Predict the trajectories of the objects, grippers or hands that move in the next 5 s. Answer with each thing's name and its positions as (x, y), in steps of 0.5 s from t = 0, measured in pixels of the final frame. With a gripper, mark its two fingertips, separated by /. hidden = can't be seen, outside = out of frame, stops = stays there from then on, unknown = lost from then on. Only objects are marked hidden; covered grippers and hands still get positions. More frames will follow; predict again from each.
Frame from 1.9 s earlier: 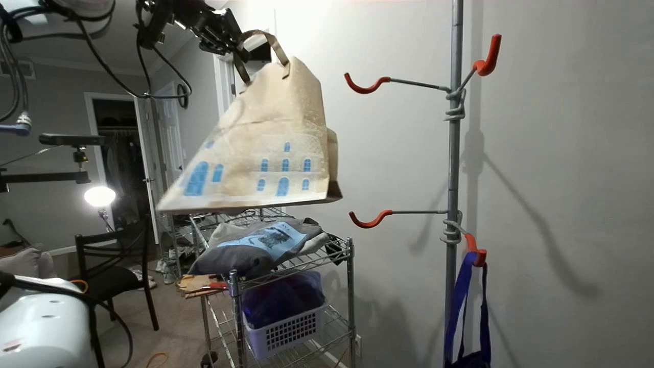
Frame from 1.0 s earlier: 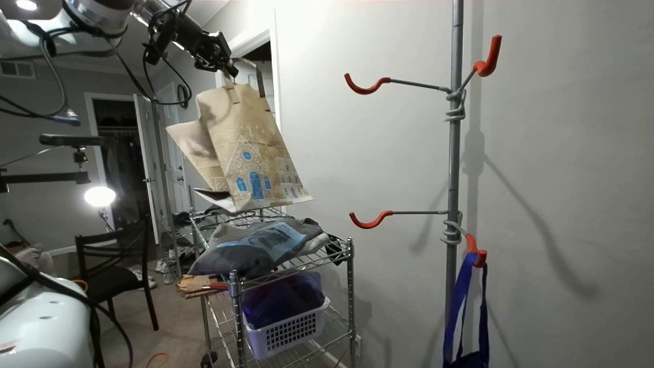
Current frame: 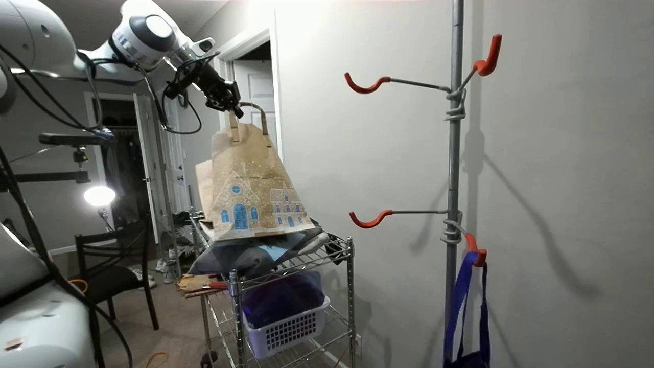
brown paper bag with house print: (248, 186) (248, 201) (248, 215) (247, 227) stops
gripper: (243, 115)/(242, 116) (246, 126)/(243, 128) (250, 126)/(239, 134) (257, 121)/(238, 132) (271, 131)/(254, 141) (288, 157)/(274, 164) (331, 212)/(319, 206) (373, 262)/(360, 242) (383, 264)/(369, 244) (408, 273)/(394, 253) (444, 289)/(431, 269)

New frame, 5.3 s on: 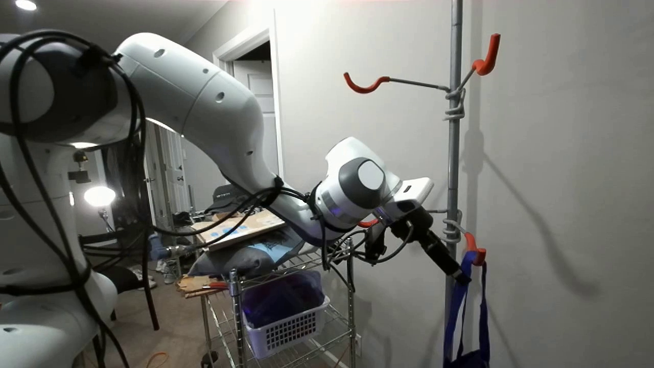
blue patterned tote bag: (468, 342) (468, 342) (468, 342) (470, 342) (474, 342) (480, 339) (489, 335) (488, 332) (449, 320) (398, 296) (358, 277)
gripper: (465, 282)/(451, 263) (478, 290)/(464, 270) (476, 291)/(464, 274) (474, 286)/(469, 279) (473, 279)/(472, 278) (475, 246)/(475, 245) (478, 221)/(478, 220) (499, 207)/(499, 207) (448, 187)/(447, 186) (416, 127)/(415, 127) (358, 99)/(357, 100)

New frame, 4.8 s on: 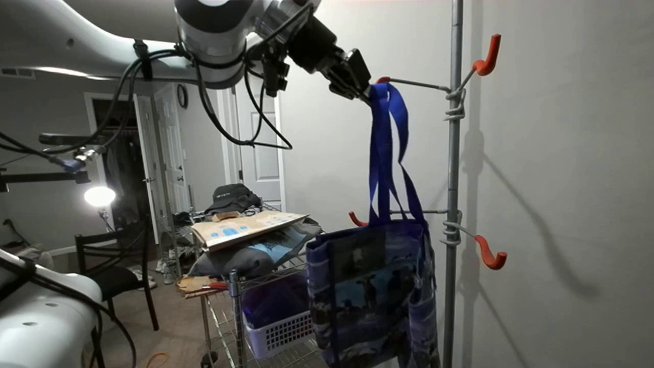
blue patterned tote bag: (375, 280) (340, 264) (317, 254) (316, 268) (311, 259) (291, 231) (281, 205) (283, 190) (256, 183) (249, 199) (252, 212)
gripper: (381, 105)/(381, 106) (337, 107)/(337, 108) (319, 113)/(318, 113) (316, 113)/(316, 113) (307, 106)/(307, 106) (269, 66)/(269, 66) (260, 58)/(260, 58) (244, 66)/(244, 66) (222, 70)/(221, 70) (232, 99)/(232, 99) (240, 125)/(239, 125)

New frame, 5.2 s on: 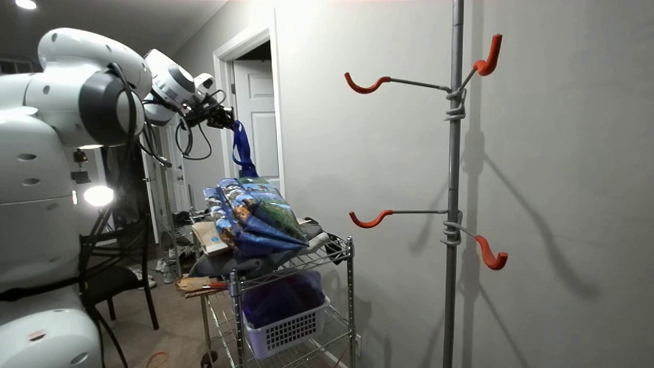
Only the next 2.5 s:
gripper: (238, 129)/(237, 129) (237, 130)/(230, 133) (241, 124)/(227, 130) (231, 106)/(214, 116) (229, 103)/(212, 115) (232, 117)/(215, 129)

